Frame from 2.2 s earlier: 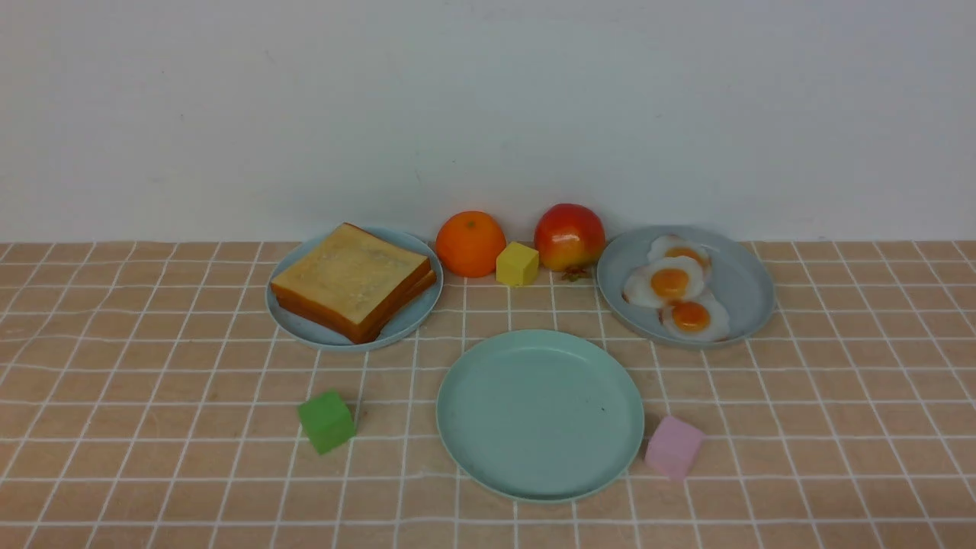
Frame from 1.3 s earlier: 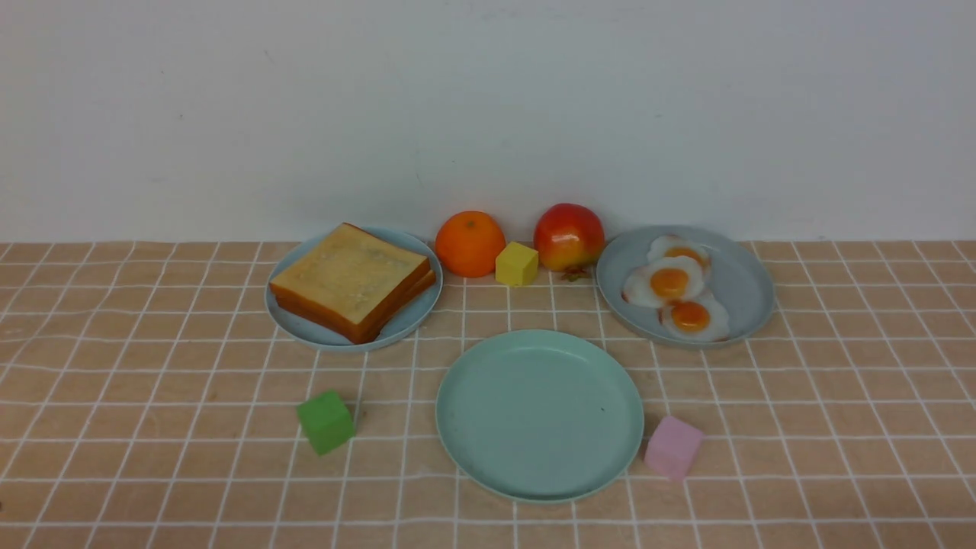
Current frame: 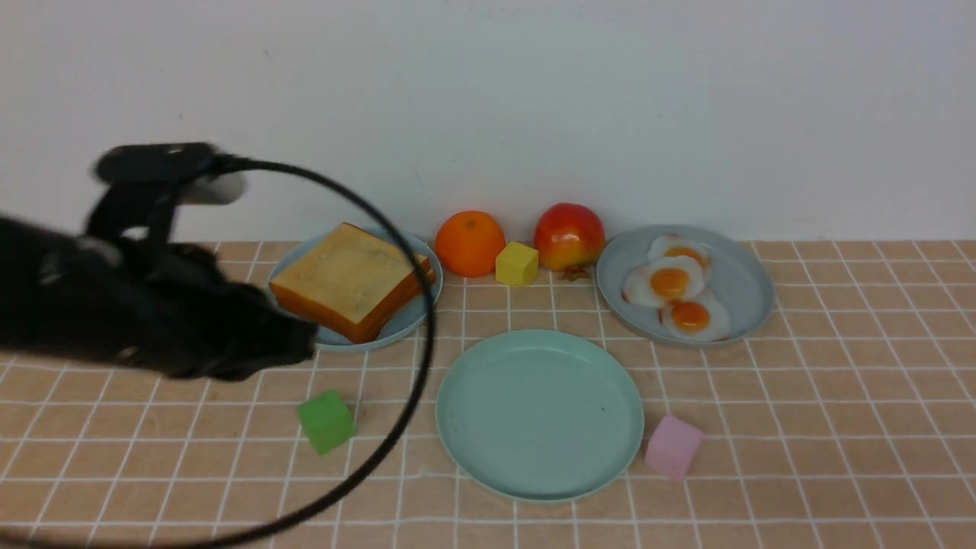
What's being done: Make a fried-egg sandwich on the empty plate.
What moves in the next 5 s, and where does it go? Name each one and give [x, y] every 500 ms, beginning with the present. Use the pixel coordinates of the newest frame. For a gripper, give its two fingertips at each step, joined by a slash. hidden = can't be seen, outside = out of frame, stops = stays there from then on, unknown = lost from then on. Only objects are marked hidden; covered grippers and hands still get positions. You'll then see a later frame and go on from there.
toast slice: [351, 276] [351, 276] [351, 276] [362, 269] [416, 233] [480, 325] [544, 416] stops
robot's left gripper: [293, 349]/[293, 349] [372, 268]/[377, 270] [358, 283]/[393, 308] [364, 280]/[382, 292] [438, 240]/[446, 246] [565, 410]/[570, 419] [555, 382]/[586, 437] [521, 161]/[521, 161] [297, 340]/[297, 340] [236, 321]/[236, 321] [237, 324]/[237, 324]
robot's right gripper: outside outside outside outside outside outside outside [815, 346]/[871, 349] [708, 262]/[749, 270] [684, 259]/[719, 272] [673, 264]/[707, 278]

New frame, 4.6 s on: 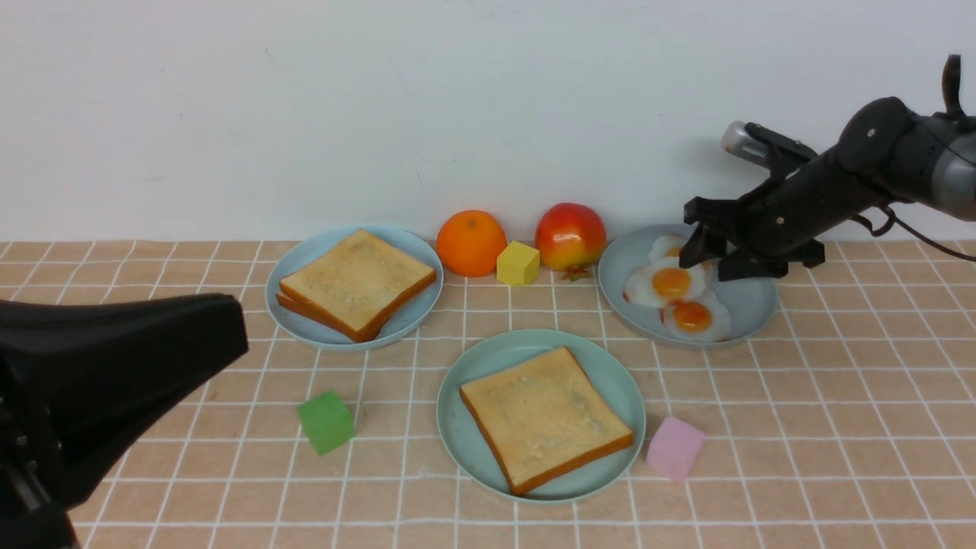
fried egg: [665, 282] [662, 281] [661, 258] [661, 235] [644, 246] [603, 309] [562, 371] [537, 409] stops
robot's left gripper: [236, 322]/[236, 322] [237, 324]/[237, 324] [237, 326]/[237, 326] [235, 343]/[235, 343] [201, 370]/[201, 370] [195, 382]/[197, 383] [195, 384]/[197, 386] [345, 466]/[345, 466] [382, 291]/[382, 291] [358, 281]/[385, 300] [354, 295]/[383, 317]
robot's right gripper: [682, 259]/[718, 271] [671, 270]/[704, 284] [678, 270]/[692, 275] [685, 240]/[691, 242] [640, 288]/[647, 290] [571, 362]/[578, 365] [568, 381]/[594, 391] [753, 310]/[762, 310] outside outside outside

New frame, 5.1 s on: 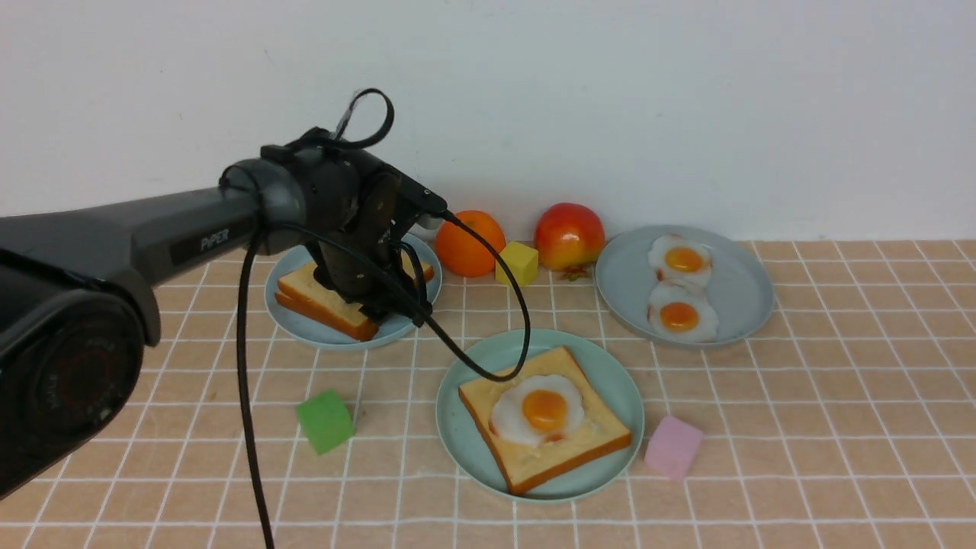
toast slice: [355, 279] [351, 258] [526, 372] [537, 392] [541, 404] stops
robot's left gripper: [356, 297]/[381, 316] [371, 267]/[379, 272] [527, 376]/[534, 386] [543, 416]/[548, 425] [544, 423]/[563, 453] [594, 274]/[600, 279] [231, 390]/[231, 390] [136, 534]/[136, 534] outside stops

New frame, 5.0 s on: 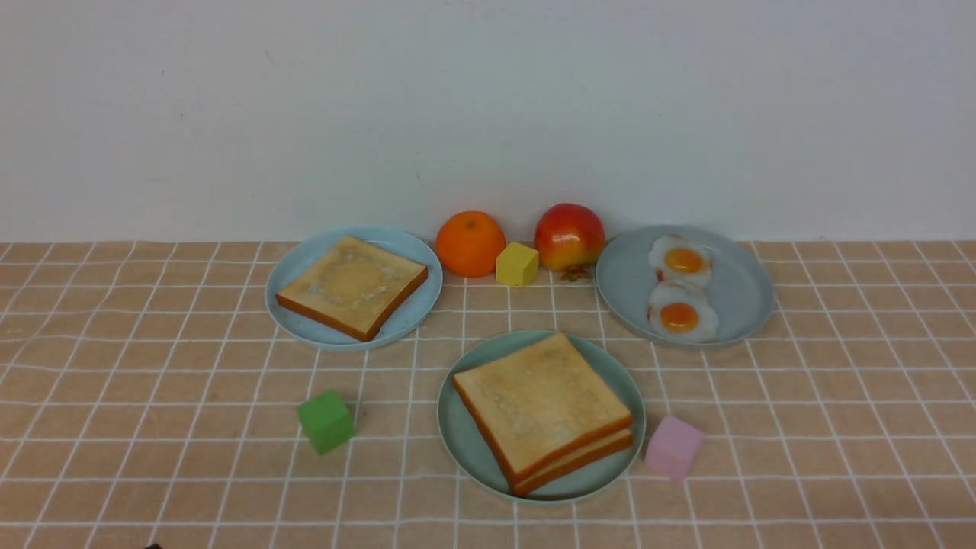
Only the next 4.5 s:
robot's left gripper: outside [140, 530]/[140, 530] outside outside stops

